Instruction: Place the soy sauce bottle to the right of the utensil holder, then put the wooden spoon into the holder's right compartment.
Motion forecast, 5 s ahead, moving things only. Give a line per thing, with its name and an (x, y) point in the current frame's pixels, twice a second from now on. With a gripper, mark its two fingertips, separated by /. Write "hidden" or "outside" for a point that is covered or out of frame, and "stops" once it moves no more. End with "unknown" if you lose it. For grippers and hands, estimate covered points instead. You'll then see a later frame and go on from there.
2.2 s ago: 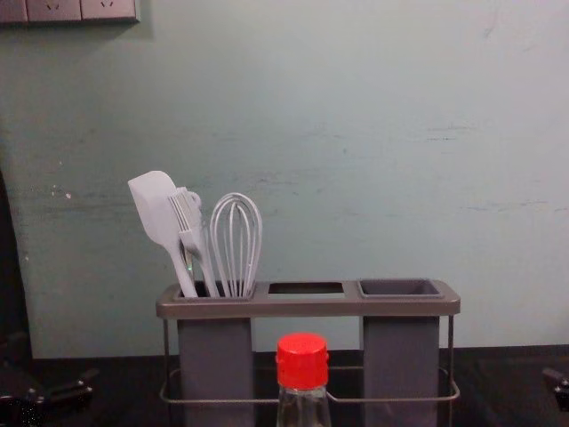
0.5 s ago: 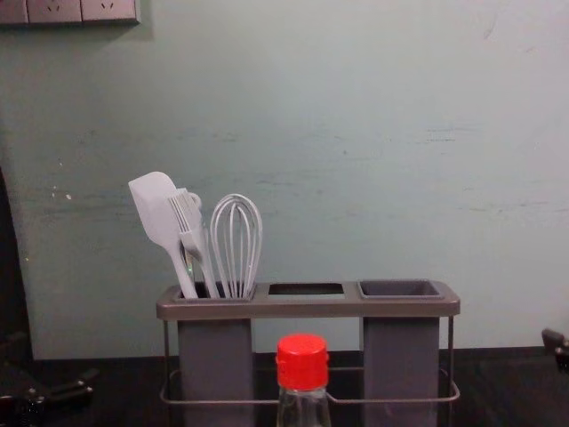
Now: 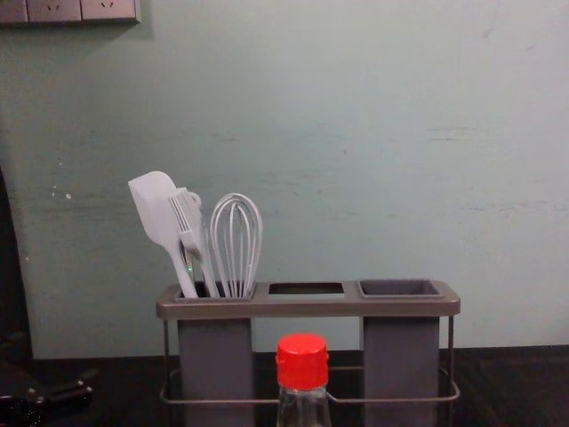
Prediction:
robot's right gripper: outside outside (491, 373)/(524, 331) (400, 423)/(432, 372) outside/(378, 373) (303, 419)/(339, 359) (270, 410)/(310, 352) (254, 397)/(296, 341) (251, 393)/(294, 337) (251, 393)/(294, 337) (257, 381)/(285, 345)

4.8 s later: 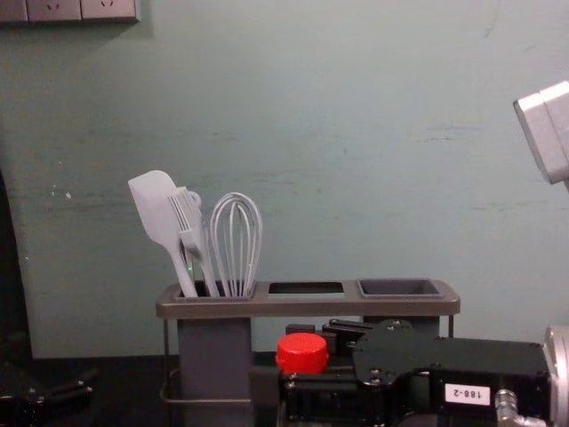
soy sauce bottle with red cap: (303, 425) (305, 424) (316, 385) (330, 314) (354, 236) (395, 209) (505, 222) (562, 268) (562, 308) (528, 325) (499, 341)
robot's right gripper: (253, 387)/(289, 341) (265, 373)/(281, 352) (276, 300)/(292, 282) (293, 200)/(309, 191) (316, 117)/(332, 110) (342, 85)/(357, 79) (473, 101)/(486, 95) outside (560, 214)/outside (501, 243)/(516, 232) (473, 268)/(487, 257)

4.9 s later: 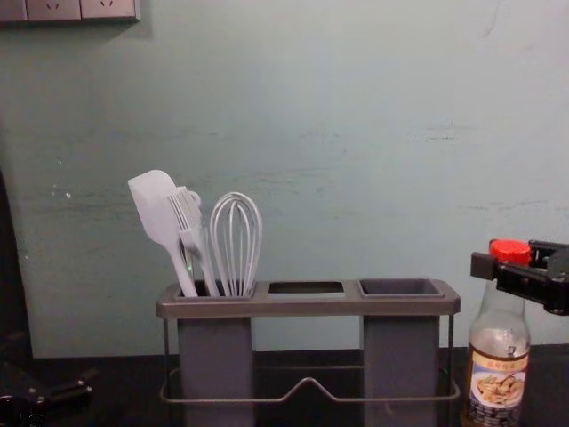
soy sauce bottle with red cap: (501, 339) (495, 351) (501, 359) (504, 362) (499, 364) stops
robot's right gripper: (475, 264)/(490, 252) (473, 277)/(487, 266) (479, 287)/(494, 276) (482, 289)/(497, 278) (474, 293)/(502, 274) (470, 298)/(509, 271) (480, 253)/(522, 227) (472, 185)/(514, 157) (407, 188)/(448, 157) (353, 308)/(402, 278) outside/(431, 425)

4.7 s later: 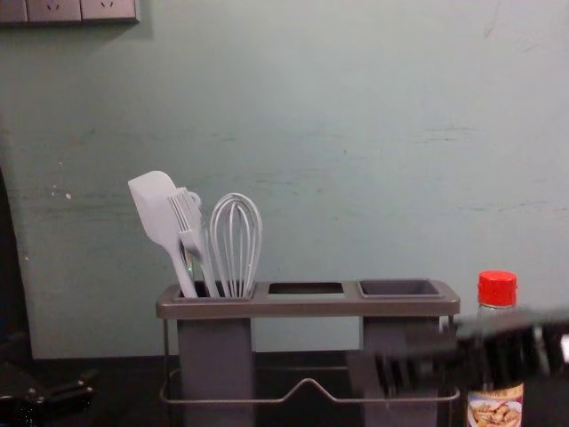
robot's right gripper: (354, 369)/(408, 337) outside outside outside outside outside outside outside outside outside outside/(427, 397)

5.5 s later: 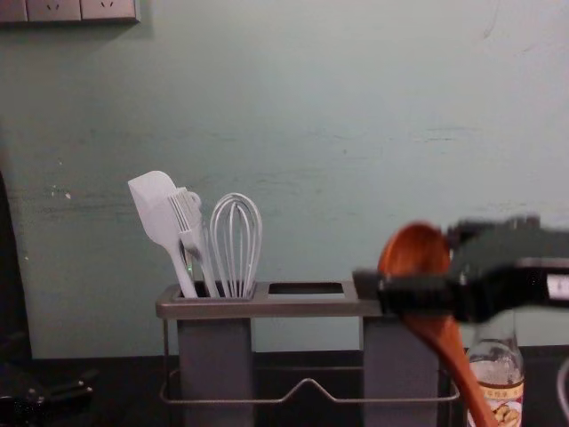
wooden spoon: (447, 349) (431, 271) (415, 192) (401, 134) (393, 157) (385, 180) (377, 223) (376, 251) (379, 266) (383, 282) (377, 285)
robot's right gripper: (363, 285)/(416, 241) (355, 141)/(412, 111) (349, 55)/(403, 44) (345, 43)/(397, 33) (340, 67)/(389, 56) (330, 104)/(377, 93) (321, 159)/(366, 146) (321, 203)/(366, 188) (338, 222)/(384, 206) (346, 228)/(392, 212) (344, 231)/(393, 213)

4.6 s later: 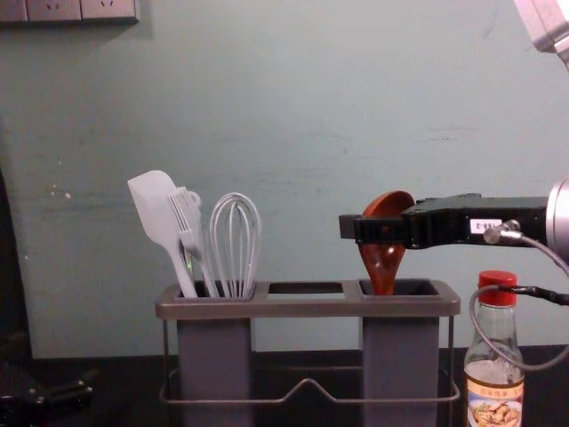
wooden spoon: (384, 285) (375, 285) stops
robot's right gripper: (346, 229)/(392, 212) (342, 232)/(395, 213) (342, 231)/(397, 212) (354, 189)/(413, 170) (391, 173)/(455, 155) (454, 272)/(525, 243) (481, 397)/(554, 358) outside/(563, 416) outside stops

